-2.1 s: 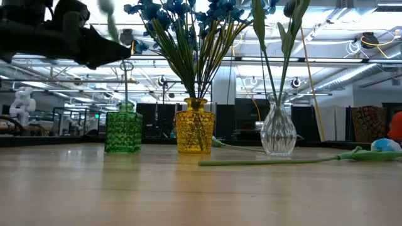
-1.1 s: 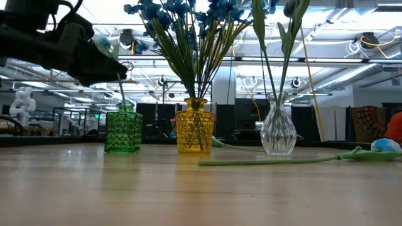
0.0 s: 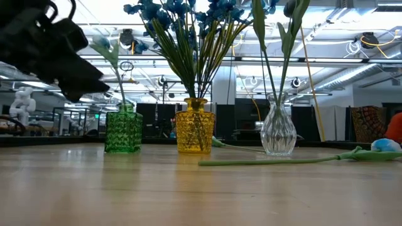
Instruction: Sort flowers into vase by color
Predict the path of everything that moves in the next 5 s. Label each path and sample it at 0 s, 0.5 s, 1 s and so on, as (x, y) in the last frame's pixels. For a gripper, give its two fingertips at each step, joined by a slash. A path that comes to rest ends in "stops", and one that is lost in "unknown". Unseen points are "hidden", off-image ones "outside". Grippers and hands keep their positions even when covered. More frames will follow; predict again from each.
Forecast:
long-stemmed blue tulip: (225, 146) (225, 146) (225, 146) (225, 146) (225, 146) (225, 146) (225, 146) (225, 146) (225, 146) (225, 146) (225, 134)
robot's left gripper: (109, 88)/(102, 76) outside outside outside outside outside outside outside outside outside outside
robot's right gripper: outside outside outside outside (270, 9)/(274, 12) (252, 61)/(256, 65) (243, 111)/(248, 115) (231, 129)/(237, 133) (225, 139)/(233, 142) (226, 148)/(232, 148) (230, 142)/(230, 142)

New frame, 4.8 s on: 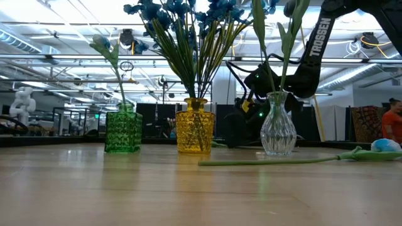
long-stemmed blue tulip: (225, 146) (225, 116) (262, 39) hidden hidden hidden hidden hidden hidden hidden hidden
robot's right gripper: (229, 146)/(229, 146) (231, 117)/(231, 117) (263, 55)/(263, 55) outside outside outside outside outside outside outside outside

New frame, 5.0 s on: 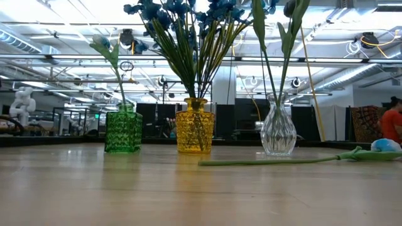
long-stemmed blue tulip: hidden (116, 9) (131, 22) (134, 31) (134, 42) (135, 53) (134, 63) stops
robot's left gripper: outside outside outside (143, 4)/(143, 2) (150, 12)/(150, 11) (148, 30)/(148, 28) (139, 42)/(138, 35) (119, 36)/(115, 23) (109, 24)/(103, 7) (70, 19)/outside (70, 46)/(48, 30)
robot's right gripper: outside outside outside outside outside outside outside outside outside outside (341, 127)/(330, 123)

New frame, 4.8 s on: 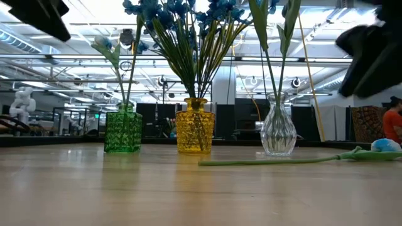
long-stemmed blue and white tulip: (320, 157) (320, 158) (325, 146) (336, 117) (311, 127) (313, 131) (311, 133) (307, 133) (319, 97) (342, 36) hidden
robot's left gripper: (70, 38)/(48, 20) (77, 31)/(54, 6) (86, 18)/outside outside (168, 33)/(158, 6) (178, 117)/(166, 113) (172, 125)/(164, 125) (175, 120)/(171, 119) (163, 127)/(162, 127) (109, 23)/(107, 21) outside
robot's right gripper: (355, 96)/(342, 95) (339, 153)/(327, 148) (345, 171)/(344, 170) (347, 123)/(347, 123) (363, 138)/(363, 138) (364, 143)/(364, 143) (360, 143)/(360, 143) (349, 142)/(349, 142) (354, 139)/(346, 140) outside/(377, 10) outside

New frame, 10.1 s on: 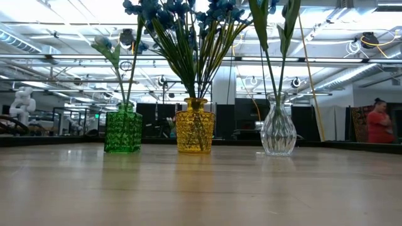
long-stemmed blue and white tulip: hidden hidden hidden hidden hidden (119, 22) (120, 30) (121, 36) (124, 41) (123, 50) (118, 58)
robot's left gripper: outside outside outside outside outside outside outside (125, 4)/(125, 4) (129, 10)/(128, 9) (132, 23)/(132, 22) (130, 37)/(128, 32)

